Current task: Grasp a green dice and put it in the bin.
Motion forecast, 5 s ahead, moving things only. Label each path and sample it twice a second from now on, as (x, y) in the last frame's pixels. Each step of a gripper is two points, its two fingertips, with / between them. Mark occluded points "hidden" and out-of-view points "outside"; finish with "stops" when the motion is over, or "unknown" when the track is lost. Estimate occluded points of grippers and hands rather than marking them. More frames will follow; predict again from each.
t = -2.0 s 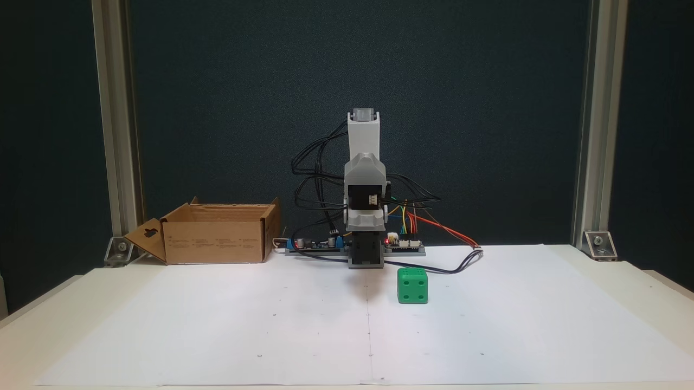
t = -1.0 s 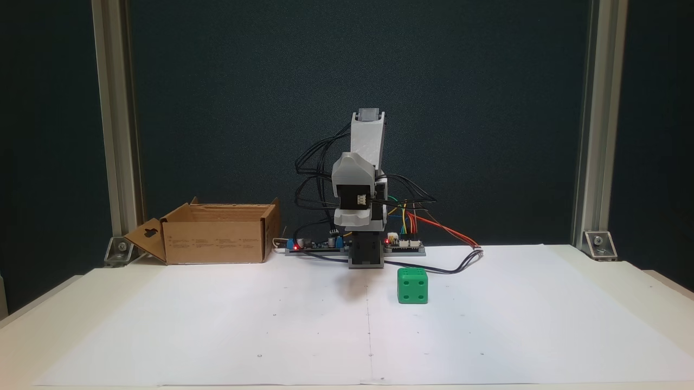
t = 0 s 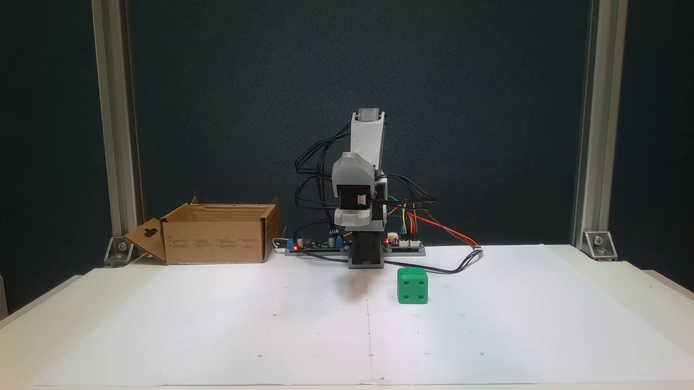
gripper: (352, 158)/(353, 204) (354, 176)/(355, 222) (358, 226)/(361, 252) (381, 206)/(381, 215) (409, 197)/(406, 203) (420, 221)/(416, 219) (420, 223)/(418, 221) (419, 241)/(417, 234) (423, 255)/(420, 247) (430, 278)/(425, 267) (430, 291)/(425, 280)

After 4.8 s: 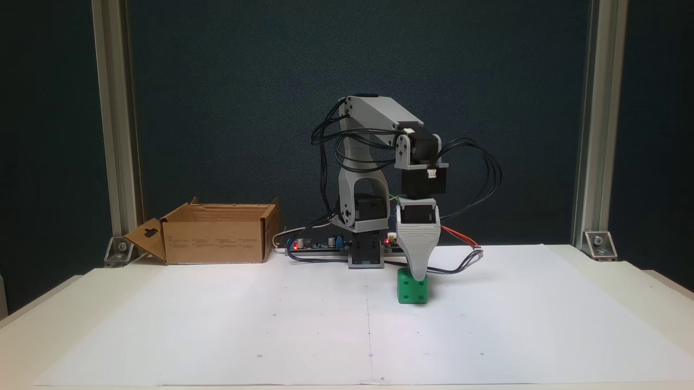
green dice: (412, 286) (412, 286) (412, 286) (412, 285) (409, 282) (407, 279) (378, 255) (333, 219) (288, 182) hidden hidden
gripper: (429, 287)/(424, 275) (429, 301)/(424, 287) (418, 304)/(417, 289) (415, 310)/(415, 293) (416, 311)/(416, 296) (416, 307)/(416, 299) (398, 263)/(402, 257) (353, 198)/(364, 200) (262, 188)/(279, 192) (226, 179)/(243, 184) (216, 203)/(232, 207)

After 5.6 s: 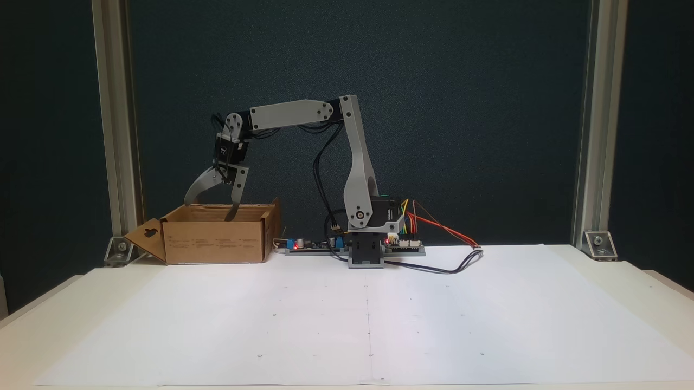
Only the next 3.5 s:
gripper: (187, 202)/(215, 213) (158, 174)/(190, 193) (216, 130)/(241, 169) (384, 147)/(380, 190) (366, 113)/(365, 165) (368, 122)/(366, 173) (368, 141)/(367, 188) (368, 157)/(367, 202)

